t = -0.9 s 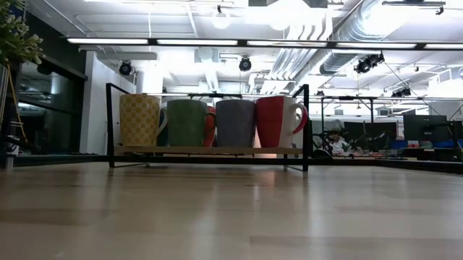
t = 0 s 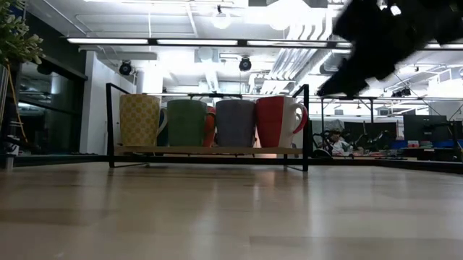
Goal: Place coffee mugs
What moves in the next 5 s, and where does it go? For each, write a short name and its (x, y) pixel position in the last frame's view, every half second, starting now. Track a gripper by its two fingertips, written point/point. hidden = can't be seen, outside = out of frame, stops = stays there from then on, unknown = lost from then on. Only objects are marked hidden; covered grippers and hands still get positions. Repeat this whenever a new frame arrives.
left black gripper: outside outside outside outside outside outside outside outside (119, 14)/(112, 3) (119, 27)/(113, 17) (120, 43)/(113, 34)
right black gripper: (316, 95)/(319, 89) (347, 76)/(354, 68) (372, 61)/(382, 52) stops

